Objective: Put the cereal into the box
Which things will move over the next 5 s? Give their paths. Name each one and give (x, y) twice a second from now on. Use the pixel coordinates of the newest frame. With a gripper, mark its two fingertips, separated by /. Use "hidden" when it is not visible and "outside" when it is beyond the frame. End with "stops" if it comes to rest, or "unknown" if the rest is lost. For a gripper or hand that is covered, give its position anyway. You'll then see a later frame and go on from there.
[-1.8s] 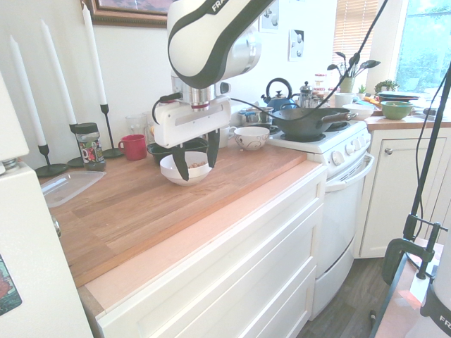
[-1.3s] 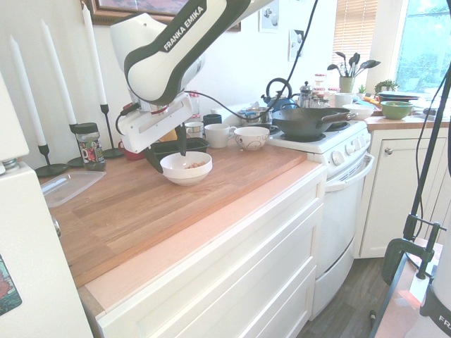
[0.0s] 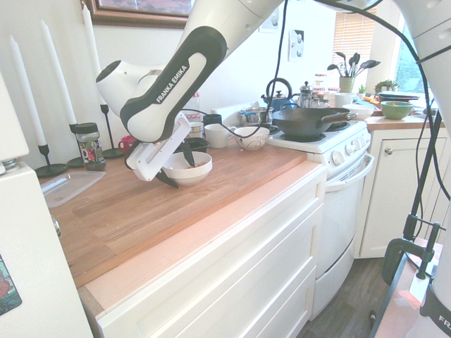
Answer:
white bowl: (186, 168) (188, 167) (192, 165) (197, 162) (178, 149) (159, 124) (157, 123) (158, 120) (164, 121) (160, 135) (154, 130)
brown cereal: (195, 166) (197, 165) (200, 163) (205, 161) (186, 147) (167, 123) (163, 126) (162, 125) (166, 127) (161, 140) (156, 136)
robot gripper: (178, 187)/(193, 167) (178, 184)/(192, 168) (182, 181)/(187, 168) (184, 179)/(185, 167) (163, 165)/(165, 151) (140, 134)/(143, 120) (136, 130)/(142, 116) (136, 123)/(144, 110) (143, 120)/(153, 109) (140, 131)/(150, 122) (134, 124)/(146, 116)

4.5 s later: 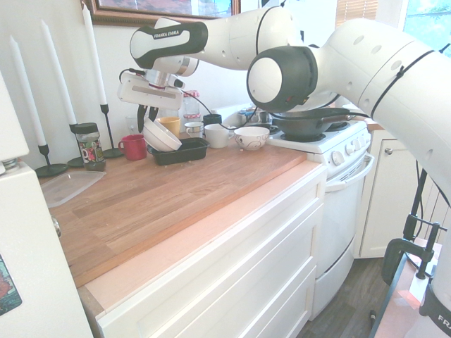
white bowl: (161, 135) (155, 130) (150, 131) (147, 124) (146, 123) (146, 122) (147, 121) (148, 124) (151, 124) (153, 124) (155, 124)
brown cereal: (162, 141) (156, 136) (152, 138) (149, 132) (150, 133) (153, 136) (161, 143) (163, 147) (166, 149) stops
robot gripper: (140, 132)/(151, 123) (134, 124)/(147, 116) (133, 123)/(146, 117) (131, 114)/(145, 109) (131, 110)/(145, 106) (132, 108)/(146, 106) (135, 106)/(149, 105) (137, 108)/(152, 108) (142, 107)/(157, 109) (145, 106)/(159, 109) (148, 105)/(162, 108)

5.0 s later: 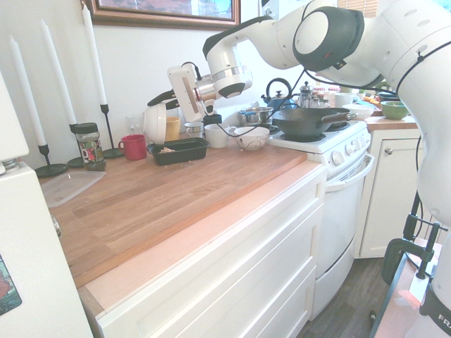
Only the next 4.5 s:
white bowl: (155, 124) (156, 121) (159, 123) (144, 113) (140, 114) (154, 128) (156, 147) (156, 168) (154, 173) (154, 173)
robot gripper: (147, 105)/(161, 108) (150, 101)/(164, 106) (153, 102)/(167, 107) (130, 99)/(145, 97) (121, 107)/(134, 99) (131, 132)/(140, 119) (134, 156)/(140, 141) (136, 181)/(140, 166) (139, 189)/(141, 175) (139, 190)/(143, 177)

